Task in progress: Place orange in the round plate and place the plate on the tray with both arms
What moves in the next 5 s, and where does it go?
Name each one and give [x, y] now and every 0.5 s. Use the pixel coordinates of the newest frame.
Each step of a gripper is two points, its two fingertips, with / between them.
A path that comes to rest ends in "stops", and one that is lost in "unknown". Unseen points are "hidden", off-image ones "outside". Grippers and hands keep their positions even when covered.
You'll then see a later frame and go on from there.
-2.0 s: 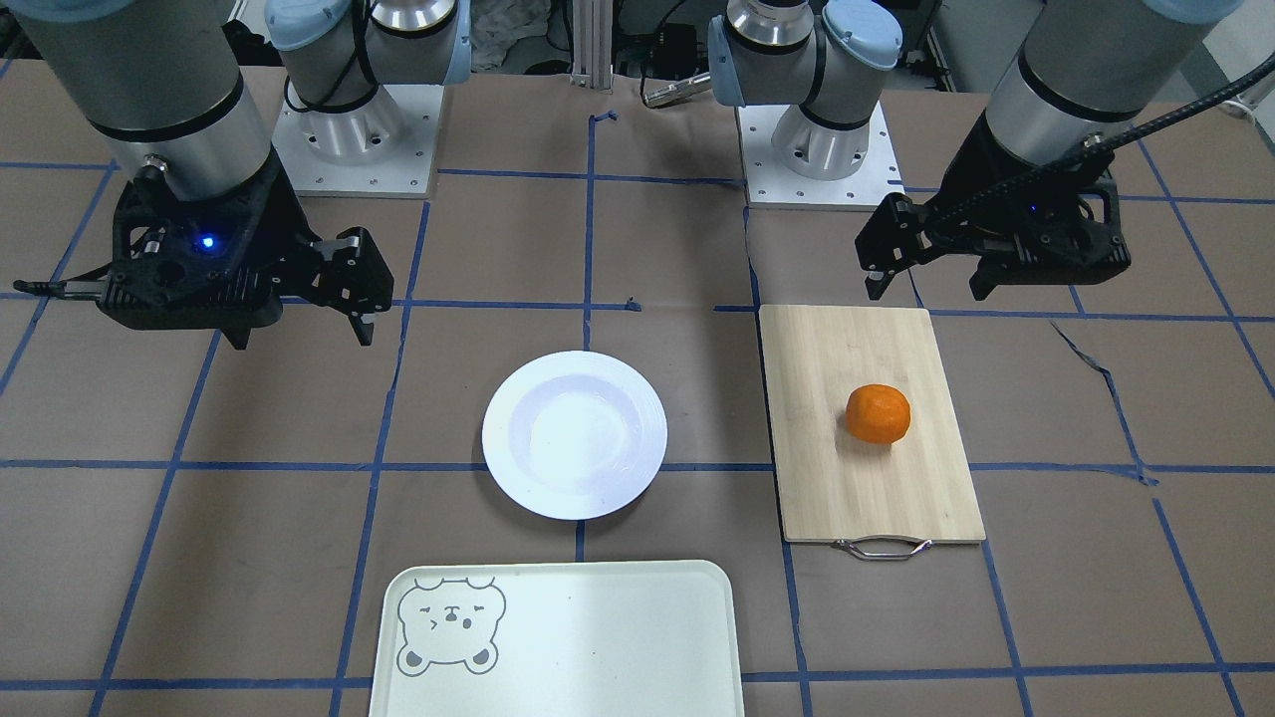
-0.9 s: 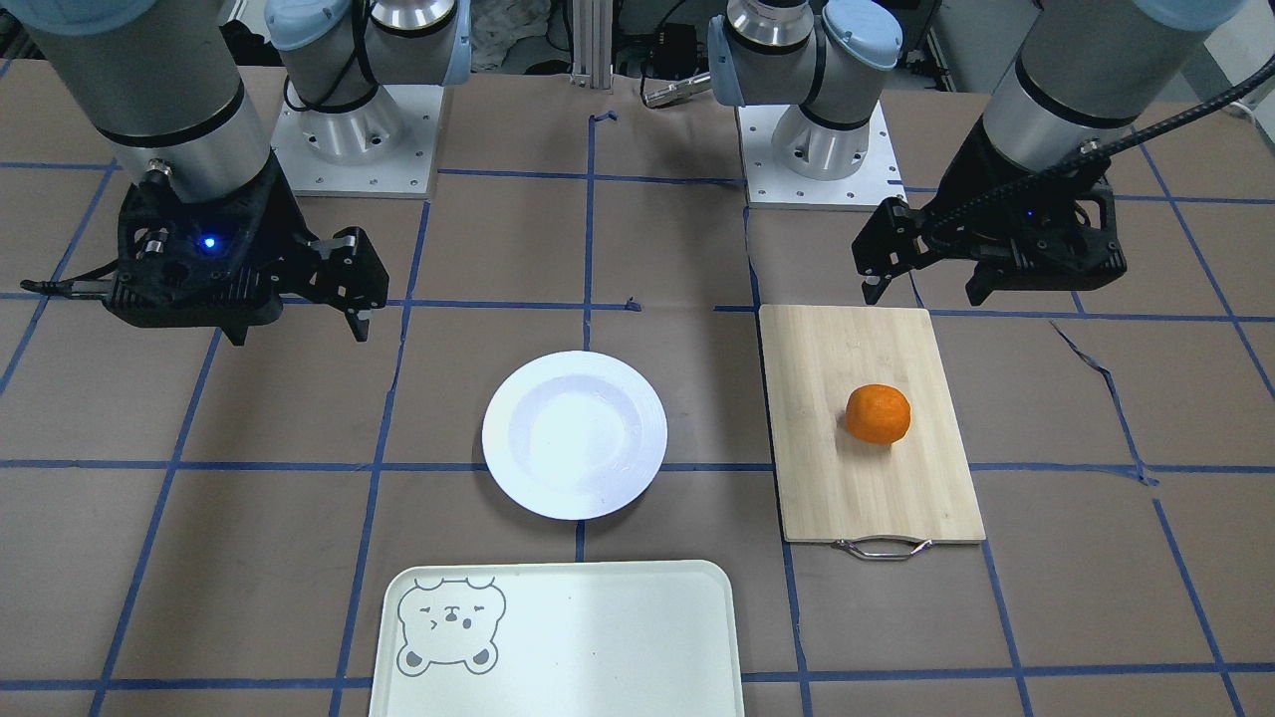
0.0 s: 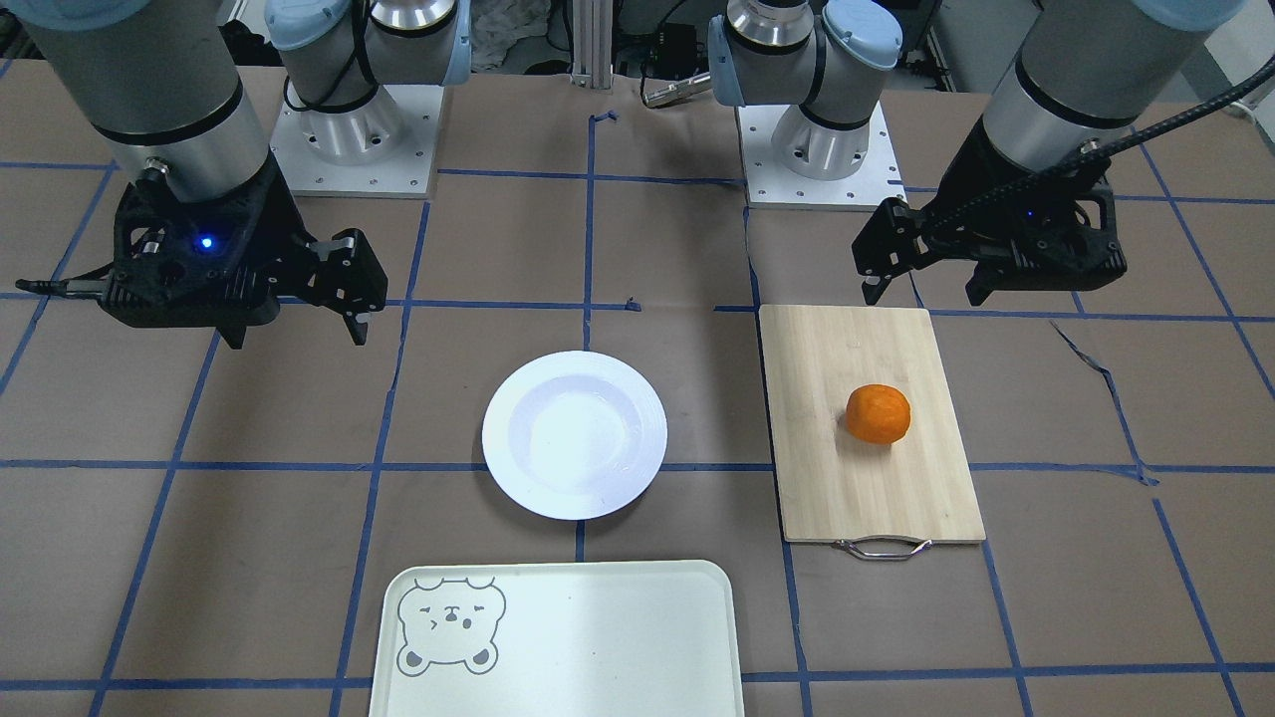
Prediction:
orange: [877, 414] [877, 414] [877, 414] [877, 414] [877, 414] [877, 414] [878, 418] [882, 425] [812, 445] [722, 468] [653, 471]
robot's left gripper: [965, 296]/[871, 297] [965, 298]/[871, 298] [964, 306]/[874, 308] [976, 345]/[892, 352] [945, 390]/[870, 393] [923, 407]/[853, 409] [904, 410]/[841, 412] [900, 419]/[849, 420] [910, 449]/[855, 454] [783, 460]/[729, 474] [632, 459]/[580, 477]

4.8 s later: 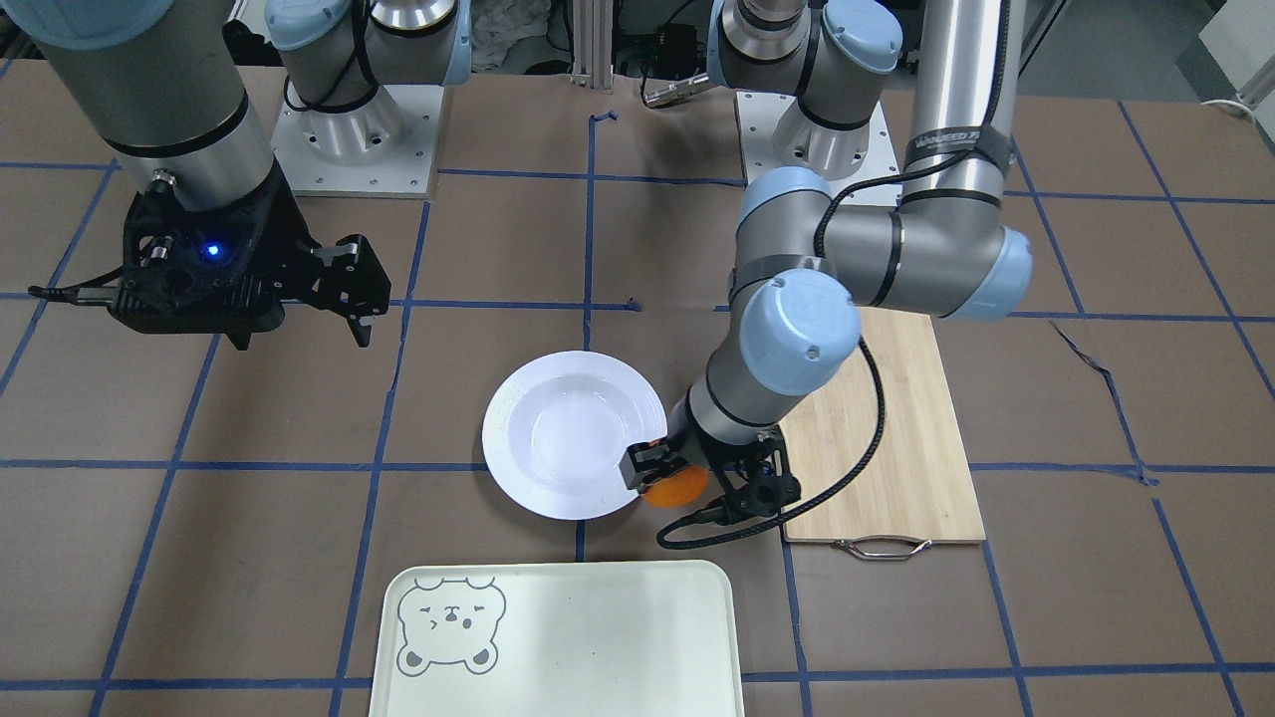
orange: [675, 480] [630, 462] [584, 444] [571, 438] [572, 438] [572, 438] [572, 438] [574, 438] [577, 438] [580, 465] [582, 494]
white round plate: [574, 434] [574, 434] [574, 434] [574, 434] [574, 434] [574, 434] [574, 434] [574, 434] [574, 434] [574, 453] [575, 474]
robot's left gripper: [696, 465]/[643, 482] [596, 439]/[544, 456] [593, 418]/[534, 436] [643, 426]/[571, 445] [821, 451]/[741, 467] [912, 411]/[824, 429] [945, 372]/[857, 390] [958, 350]/[872, 362] [963, 345]/[875, 352] [966, 336]/[877, 342] [966, 313]/[875, 318]
robot's right gripper: [363, 338]/[253, 341] [362, 338]/[252, 341] [366, 342]/[258, 344] [388, 356]/[286, 362] [455, 413]/[376, 422] [504, 438]/[439, 441] [525, 434]/[467, 436] [538, 436]/[483, 436] [549, 434]/[501, 436] [540, 439]/[520, 440] [531, 448]/[525, 448]

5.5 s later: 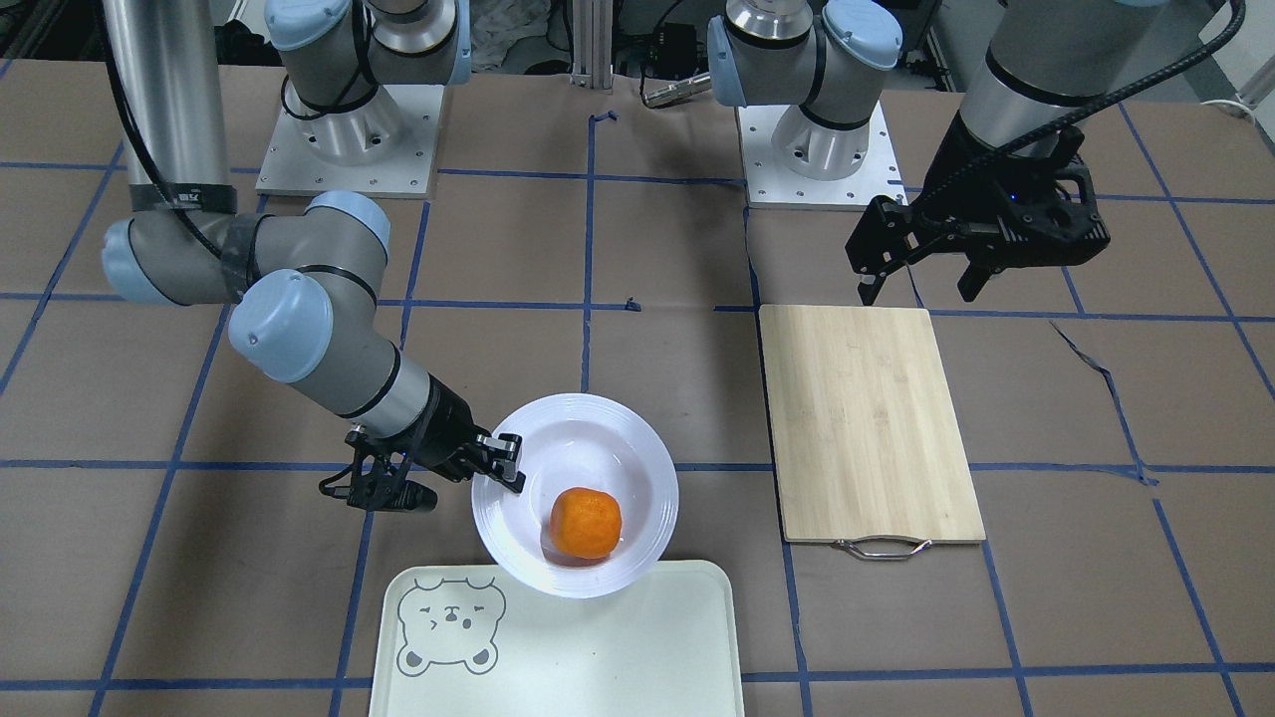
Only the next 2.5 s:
orange: [584, 522] [589, 589] [595, 656] [598, 715] [585, 715] [581, 714]
white round plate: [576, 494] [578, 560] [580, 625] [581, 683] stops
robot's right gripper: [522, 483]/[517, 483] [518, 586]/[513, 586] [518, 684]/[513, 683] [521, 678]/[480, 669] [406, 630]/[316, 624] [340, 387]/[226, 391]

